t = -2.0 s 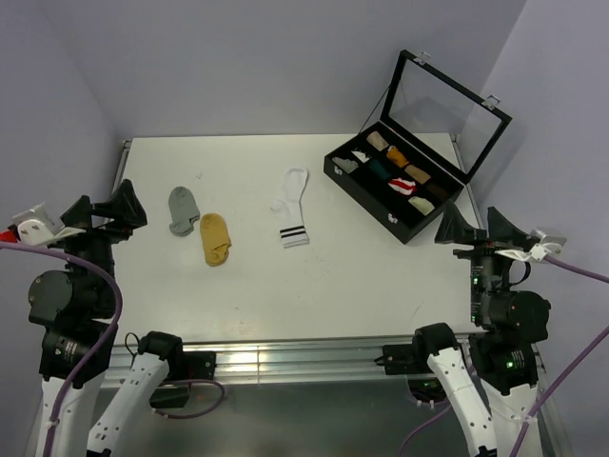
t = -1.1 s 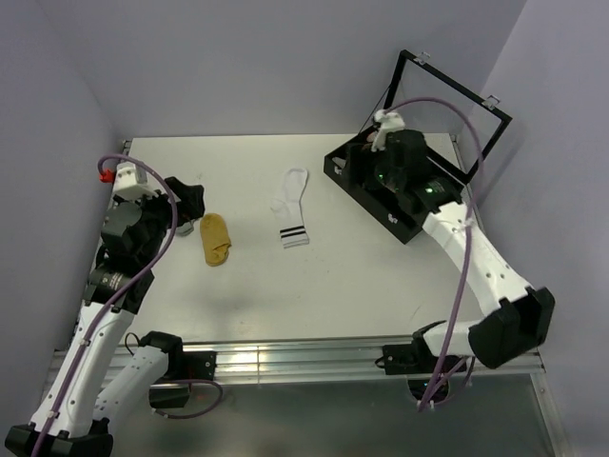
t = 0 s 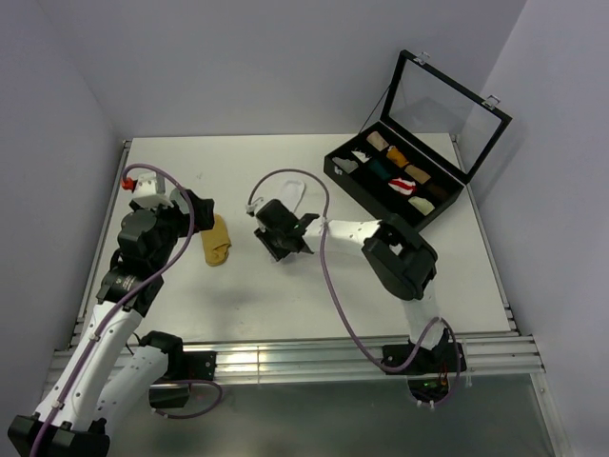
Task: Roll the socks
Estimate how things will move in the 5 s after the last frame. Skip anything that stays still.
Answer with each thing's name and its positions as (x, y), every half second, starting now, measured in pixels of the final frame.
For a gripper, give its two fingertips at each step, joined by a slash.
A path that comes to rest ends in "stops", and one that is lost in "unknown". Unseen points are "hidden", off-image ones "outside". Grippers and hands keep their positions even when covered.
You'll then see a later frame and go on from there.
white socks with black stripes: (284, 219) (268, 239) (268, 239) (274, 237) (289, 231) (298, 228) stops
robot's left gripper: (178, 205)/(210, 199) (173, 205)/(207, 198) (173, 206)/(206, 199) (173, 206)/(206, 199) (173, 206)/(207, 199) (170, 207)/(203, 199) (164, 209)/(197, 199) (164, 209)/(197, 199) (165, 209)/(198, 199) stops
robot's right gripper: (274, 254)/(280, 248) (253, 241)/(261, 234) (270, 204)/(278, 201) (288, 211)/(295, 209) (312, 208)/(324, 207) (276, 232)/(295, 219) (269, 265)/(280, 248) (274, 268)/(281, 256) (276, 273)/(283, 259) (275, 270)/(281, 259) (277, 265)/(277, 264)

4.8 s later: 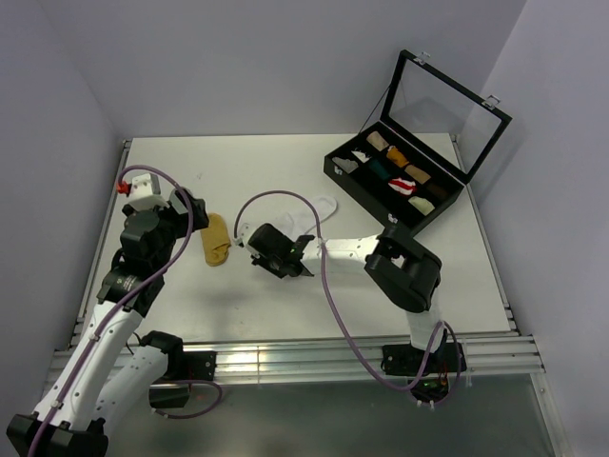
robot's left gripper: (168, 209)/(201, 200) (175, 211)/(208, 202) (196, 216)/(225, 207) (224, 240)/(246, 230) (238, 257)/(251, 249) (248, 262)/(257, 257) (251, 253)/(259, 249) (251, 251)/(261, 246) (254, 247)/(263, 242) (257, 246)/(263, 243) (258, 245)/(264, 242)
robot's right gripper: (277, 266)/(279, 263) (272, 265)/(273, 265) (269, 254)/(270, 254) (271, 258)/(272, 258) (273, 257)/(273, 257) (273, 257)/(273, 257) (272, 256)/(273, 257) (272, 256)/(273, 256) (272, 257)/(273, 257) (272, 256)/(274, 257) (272, 241)/(282, 238)

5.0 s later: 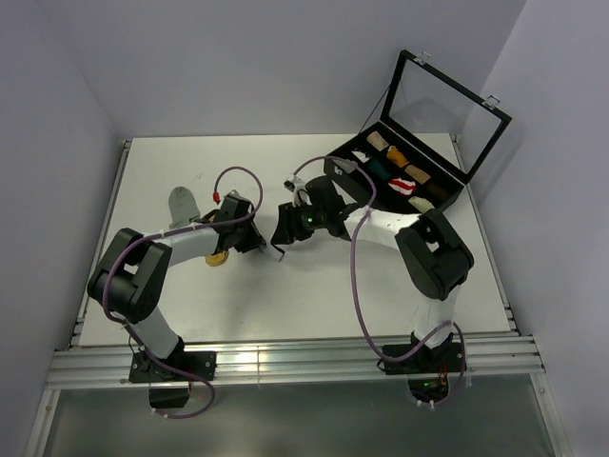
robot's left gripper: (258, 245)/(264, 242) (260, 244)/(265, 241) (260, 244)/(265, 241) (260, 244)/(265, 241) (251, 254)/(268, 243) (255, 252)/(264, 243) (259, 247)/(266, 240) (250, 249)/(258, 241) (255, 246)/(262, 239) (259, 244)/(264, 238) (261, 242)/(262, 241)
robot's right gripper: (271, 242)/(282, 238) (265, 258)/(276, 251) (273, 252)/(277, 249) (276, 251)/(277, 250) (273, 250)/(273, 250) (273, 251)/(273, 251) (273, 251)/(273, 251) (273, 251)/(273, 251) (273, 251)/(273, 251) (273, 251)/(273, 251) (273, 250)/(279, 249)

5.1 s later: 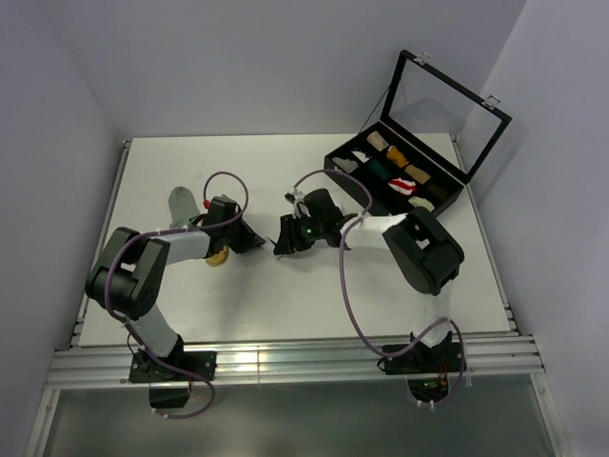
robot's left gripper: (260, 242)/(262, 241) (258, 244)/(259, 243) (258, 245)/(259, 244) (258, 245)/(259, 244) (246, 254)/(256, 245) (242, 261)/(255, 248) (255, 254)/(264, 244) (257, 253)/(262, 247) stops
robot's right gripper: (274, 252)/(283, 249) (266, 260)/(276, 250) (269, 265)/(278, 255) (269, 257)/(270, 255) (272, 255)/(272, 255) (274, 256)/(274, 256) (274, 259)/(274, 259) (274, 259)/(274, 259) (273, 257)/(280, 257) (269, 254)/(280, 245) (267, 264)/(275, 256)

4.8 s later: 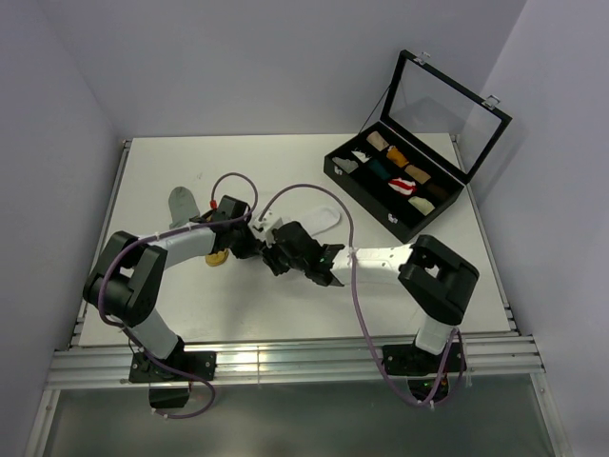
robot's right gripper: (264, 260)/(274, 251) (271, 266)/(279, 258) (274, 262)/(276, 260) (277, 259)/(277, 259) (278, 262)/(278, 262) (278, 263)/(278, 263) (280, 258)/(286, 257) (291, 234)/(299, 232) (291, 225)/(300, 223) (267, 256)/(276, 247) (269, 268)/(277, 259)

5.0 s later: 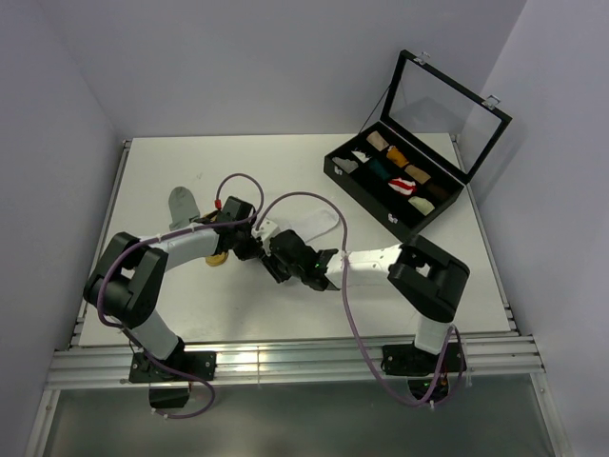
robot's right gripper: (269, 268)/(277, 259) (271, 268)/(279, 260) (275, 263)/(275, 263) (276, 261)/(276, 261) (277, 261)/(277, 261) (276, 258)/(284, 256) (274, 262)/(287, 252) (273, 266)/(283, 255) (269, 264)/(279, 253) (271, 264)/(279, 255) (276, 256)/(276, 256)

